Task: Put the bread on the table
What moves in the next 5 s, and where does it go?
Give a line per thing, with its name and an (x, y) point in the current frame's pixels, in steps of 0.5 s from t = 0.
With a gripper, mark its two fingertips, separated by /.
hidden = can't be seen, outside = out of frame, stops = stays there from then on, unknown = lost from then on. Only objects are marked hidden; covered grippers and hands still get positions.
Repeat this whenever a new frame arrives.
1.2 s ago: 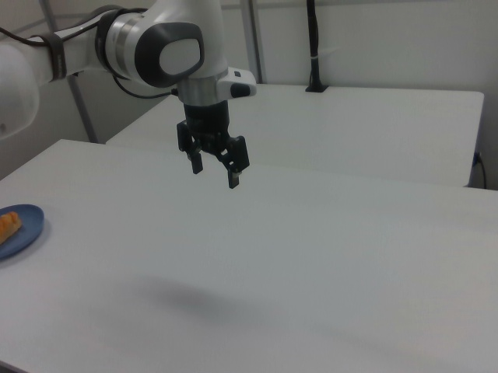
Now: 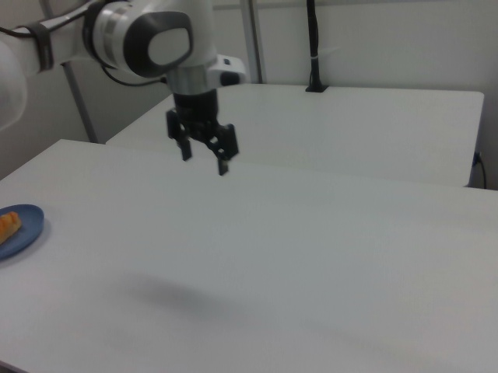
golden bread roll: (3, 228) (3, 228) (3, 228) (3, 228) (2, 228) (2, 228) (7, 219) (38, 180) (71, 142) (167, 154) (194, 177)
gripper: (225, 173)/(192, 160) (139, 150)/(109, 139) (56, 157)/(31, 145) (20, 184)/outside (22, 211)/outside (14, 223)/outside (6, 226)/outside (9, 188)/(6, 187) (79, 140)/(76, 139) (176, 148)/(172, 147) (224, 193)/(220, 192)

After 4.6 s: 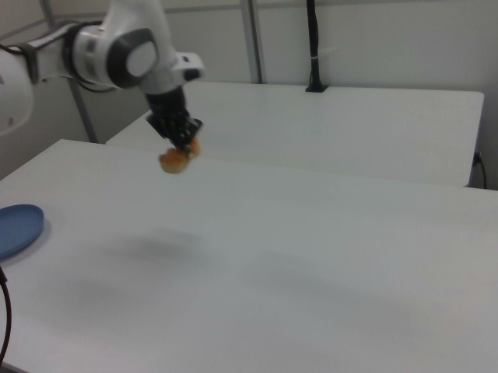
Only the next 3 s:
golden bread roll: (180, 155) (197, 181) (213, 206) (230, 230) stops
gripper: (186, 153)/(182, 152) (226, 198)/(221, 197) (238, 228)/(232, 226) (245, 230)/(222, 224) (250, 220)/(220, 212) (237, 183)/(204, 171) (243, 190)/(212, 179)

